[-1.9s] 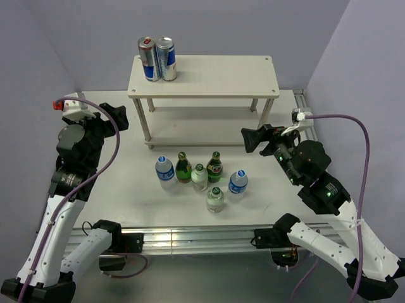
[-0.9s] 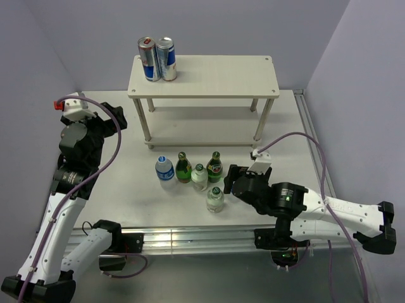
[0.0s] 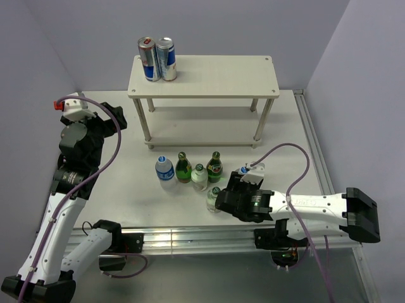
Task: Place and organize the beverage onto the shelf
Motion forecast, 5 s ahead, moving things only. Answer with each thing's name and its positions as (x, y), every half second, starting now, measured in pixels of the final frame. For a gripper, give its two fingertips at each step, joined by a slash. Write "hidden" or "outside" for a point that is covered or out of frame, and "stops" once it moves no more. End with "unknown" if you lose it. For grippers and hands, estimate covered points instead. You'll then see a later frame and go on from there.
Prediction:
blue-label plastic bottle: (239, 184) (246, 153) (257, 104) (256, 71) (259, 55) stops
robot's right gripper: (231, 180)/(247, 183) (232, 153)/(249, 157) (256, 77)/(278, 82) (247, 50)/(267, 53) (250, 51)/(269, 56) (246, 51)/(272, 58) (245, 77)/(271, 82) (202, 141)/(226, 135) (158, 182)/(180, 169) (155, 185)/(176, 174) (151, 178)/(172, 168)

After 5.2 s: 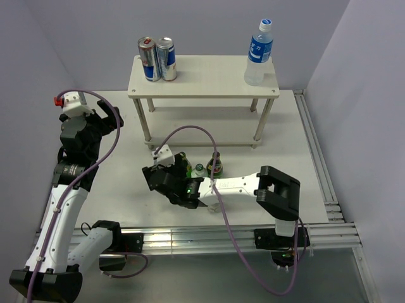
blue-label plastic bottle: hidden hidden (167, 116) (221, 50) (238, 55) (235, 52) (232, 48) stops
robot's left gripper: (93, 117)/(117, 108) (92, 117)/(116, 108) (91, 117)/(115, 108) (91, 117)/(115, 108) (90, 117)/(114, 108) (90, 117)/(114, 108) (89, 117)/(113, 108) (89, 117)/(113, 108) (120, 121)/(145, 115) (159, 171)/(181, 172) (170, 177)/(191, 179)
robot's right gripper: (151, 174)/(172, 165) (155, 169)/(165, 164) (147, 117)/(165, 111) (214, 45)/(233, 45) (229, 54)/(246, 54) (229, 49)/(246, 51) (222, 51)/(246, 54) (219, 72)/(245, 74) (223, 114)/(249, 114) (229, 151)/(253, 149) (235, 155)/(259, 154)

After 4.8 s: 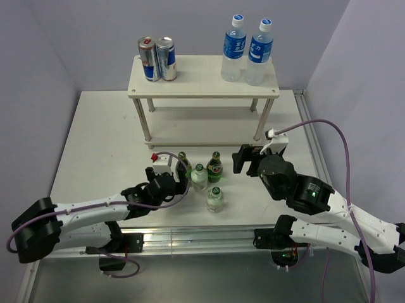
green glass bottle: (184, 169) (184, 169) (184, 167) (181, 165) (168, 141) (167, 126) (167, 121) (168, 117) stops
robot's left gripper: (166, 179)/(186, 179) (174, 174)/(194, 176) (178, 170)/(194, 170) (173, 169)/(189, 170) (162, 148)/(178, 148) (160, 133)/(176, 132) (159, 123)/(175, 121) (160, 126)/(180, 123) (155, 131)/(176, 127) (157, 154)/(179, 152) (177, 176)/(197, 180)
robot's right gripper: (233, 154)/(257, 153) (237, 157)/(261, 156) (236, 161)/(260, 160) (236, 163)/(259, 162) (236, 163)/(259, 162) (235, 163)/(258, 162) (235, 164)/(258, 163) (236, 164)/(259, 163) (229, 168)/(252, 166) (215, 172)/(237, 169) (214, 170)/(236, 168)

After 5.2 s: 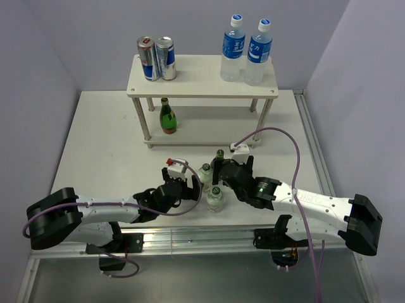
clear glass bottle with green cap: (205, 178) (205, 178) (202, 176) (191, 169) (194, 143) (210, 128) (220, 124) stops
robot's left gripper: (183, 178)/(203, 184) (192, 180)/(211, 187) (199, 176)/(213, 181) (184, 169)/(199, 173) (189, 138)/(204, 142) (205, 129)/(219, 134) (215, 126)/(228, 131) (214, 121)/(233, 127) (204, 121)/(225, 127) (182, 142)/(203, 147) (188, 174)/(206, 182)
robot's right gripper: (215, 170)/(237, 168) (218, 170)/(239, 169) (217, 169)/(239, 168) (219, 167)/(241, 167) (221, 167)/(243, 167) (225, 168)/(247, 168) (226, 170)/(248, 170) stops

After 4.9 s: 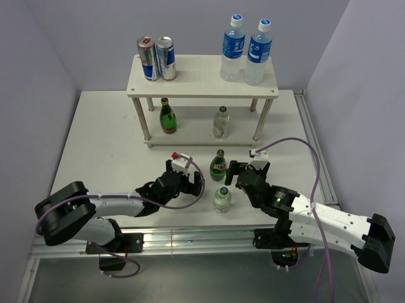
green glass bottle: (218, 167) (218, 167) (219, 165) (214, 162) (202, 160) (193, 152) (192, 148) (195, 159) stops
robot's left gripper: (186, 172)/(204, 180) (202, 174)/(219, 184) (212, 168)/(228, 176) (210, 166)/(222, 171) (194, 166)/(208, 170) (184, 161)/(197, 164) (183, 162)/(197, 165) (189, 167)/(202, 168) (185, 171)/(205, 174) (186, 167)/(206, 171) (189, 158)/(206, 162)

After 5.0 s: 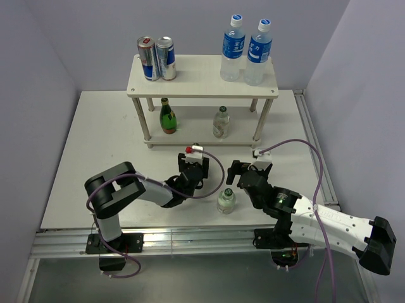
green glass bottle: (196, 160) (195, 159) (191, 134) (189, 123) (185, 119) stops
robot's left gripper: (190, 158)/(205, 161) (188, 156)/(203, 159) (182, 134)/(198, 136) (178, 121)/(194, 122) (178, 121)/(193, 121) (175, 120)/(195, 121) (174, 126)/(195, 126) (167, 135)/(190, 136) (149, 132)/(174, 130) (133, 140)/(158, 136) (136, 149)/(161, 146)
robot's right gripper: (229, 169)/(250, 170) (229, 169)/(250, 170) (229, 169)/(250, 170) (229, 169)/(251, 171) (229, 169)/(251, 171) (229, 169)/(251, 171) (229, 169)/(251, 171) (232, 168)/(253, 170) (223, 171)/(248, 174) (216, 204)/(240, 204) (220, 203)/(244, 203)

